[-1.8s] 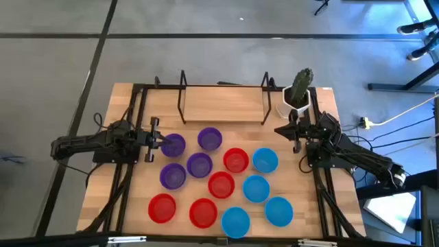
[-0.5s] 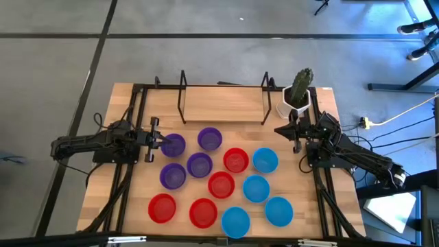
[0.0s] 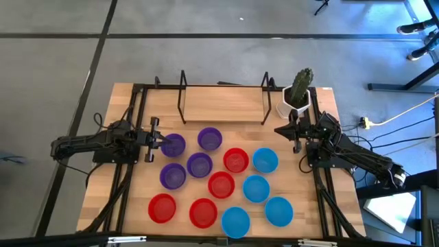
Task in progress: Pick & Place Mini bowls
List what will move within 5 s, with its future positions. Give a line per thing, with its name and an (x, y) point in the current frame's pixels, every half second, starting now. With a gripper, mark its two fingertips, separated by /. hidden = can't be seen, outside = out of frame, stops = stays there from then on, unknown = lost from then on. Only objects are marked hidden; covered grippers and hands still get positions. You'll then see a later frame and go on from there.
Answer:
robot's left gripper: (173, 142)/(173, 142) (171, 140)/(171, 140) (164, 109)/(164, 109) (167, 122)/(167, 122) (168, 124)/(168, 124) (168, 124)/(168, 124) (168, 128)/(168, 128) (173, 125)/(173, 125) stops
robot's right gripper: (274, 130)/(274, 129) (274, 130)/(274, 129) (274, 130)/(274, 129) (274, 129)/(274, 128) (274, 129)/(274, 128) (274, 128)/(274, 128) (274, 129)/(274, 128) (279, 130)/(279, 129) (279, 140)/(278, 139) (277, 138)/(276, 137) (276, 136)/(275, 135)

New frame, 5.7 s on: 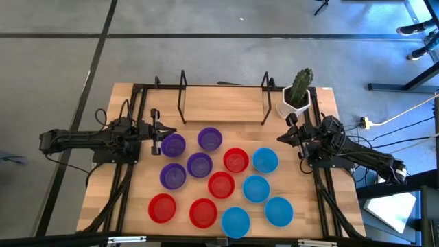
robot's left gripper: (177, 130)/(177, 130) (175, 126)/(175, 126) (198, 130)/(198, 130) (202, 132)/(202, 134) (188, 129)/(191, 138) (179, 121)/(182, 129) (172, 116)/(176, 122) (163, 128)/(165, 134) (167, 130)/(167, 139) stops

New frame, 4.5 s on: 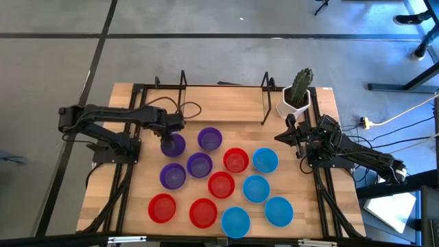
purple mini bowl: (173, 145) (173, 145) (173, 145) (173, 145) (174, 145) (177, 141) (182, 134) (188, 125) (201, 109) (204, 104) (208, 99)
robot's left gripper: (168, 130)/(170, 138) (168, 133)/(170, 140) (170, 132)/(172, 139) (169, 132)/(172, 139) (170, 135)/(170, 135) (173, 129)/(173, 129) (176, 120)/(176, 120) (176, 113)/(176, 113) (193, 87)/(193, 87) (205, 70)/(205, 70) (202, 88)/(202, 88)

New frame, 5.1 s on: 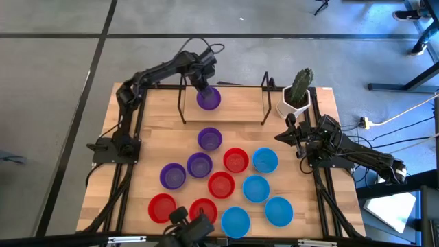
robot's left gripper: (202, 89)/(202, 89) (195, 89)/(195, 89) (194, 88)/(195, 90) (196, 78)/(199, 85) (189, 96)/(190, 99) (189, 145)/(189, 145) (174, 123)/(174, 123) (165, 125)/(165, 125) stops
robot's right gripper: (274, 138)/(274, 137) (274, 138)/(274, 138) (274, 138)/(274, 138) (274, 138)/(274, 138) (274, 138)/(274, 138) (273, 135)/(273, 134) (273, 134)/(273, 134) (273, 136)/(273, 136) (273, 136)/(273, 136) (274, 134)/(273, 134) (263, 146)/(263, 146)

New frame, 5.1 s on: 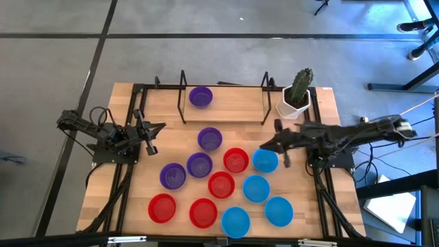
red mini bowl: (236, 160) (236, 160) (236, 160) (237, 156) (228, 163) (228, 163) (228, 163) (231, 162) (242, 160) (255, 159) (268, 158)
robot's right gripper: (258, 146)/(258, 146) (240, 145)/(240, 142) (239, 157)/(238, 147) (234, 155)/(234, 146) (231, 157)/(230, 148) (231, 155)/(231, 146) (229, 157)/(228, 148) (229, 152)/(229, 152) (226, 143)/(226, 142) (235, 138)/(235, 138) (269, 141)/(269, 141)

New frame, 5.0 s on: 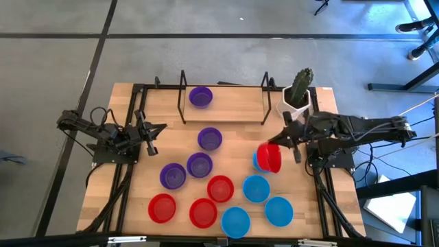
red mini bowl: (268, 158) (265, 158) (233, 128) (229, 117) (226, 109) stops
robot's right gripper: (269, 141)/(269, 141) (264, 142)/(264, 142) (234, 111)/(234, 111) (228, 98)/(228, 98) (229, 97)/(229, 97) (229, 96)/(230, 94) (230, 90)/(232, 86) (234, 112)/(234, 111) (275, 144)/(274, 143) (268, 147)/(268, 147) (267, 148)/(267, 147)

